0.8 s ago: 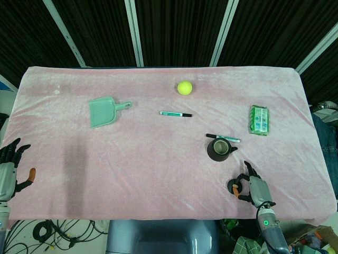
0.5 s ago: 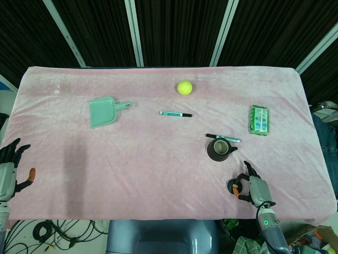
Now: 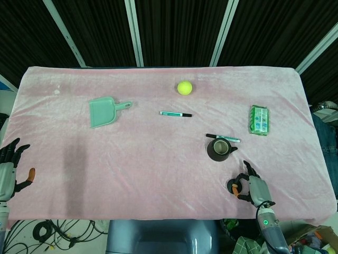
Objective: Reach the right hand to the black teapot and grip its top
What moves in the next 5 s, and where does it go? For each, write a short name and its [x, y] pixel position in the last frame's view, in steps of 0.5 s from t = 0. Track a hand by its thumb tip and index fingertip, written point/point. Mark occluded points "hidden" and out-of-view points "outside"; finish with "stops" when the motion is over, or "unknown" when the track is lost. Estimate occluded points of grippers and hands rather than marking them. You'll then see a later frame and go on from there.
black teapot lid: [234, 186] [234, 186] [234, 183] [237, 169] [235, 153] [229, 146] [226, 145] [225, 145] [223, 146] stops
right robot hand: [233, 187]/[235, 184] [233, 187]/[234, 184] [233, 184]/[235, 180] [237, 170]/[238, 165] [234, 154]/[235, 150] [228, 146]/[229, 142] [225, 145]/[227, 141] [224, 146]/[226, 141] [223, 147]/[224, 143] stops

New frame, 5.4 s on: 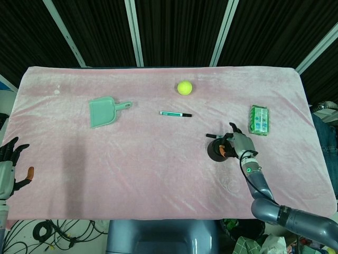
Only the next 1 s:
right robot hand: [221, 148]/[222, 144] [222, 149]/[225, 139] [222, 151]/[230, 122]

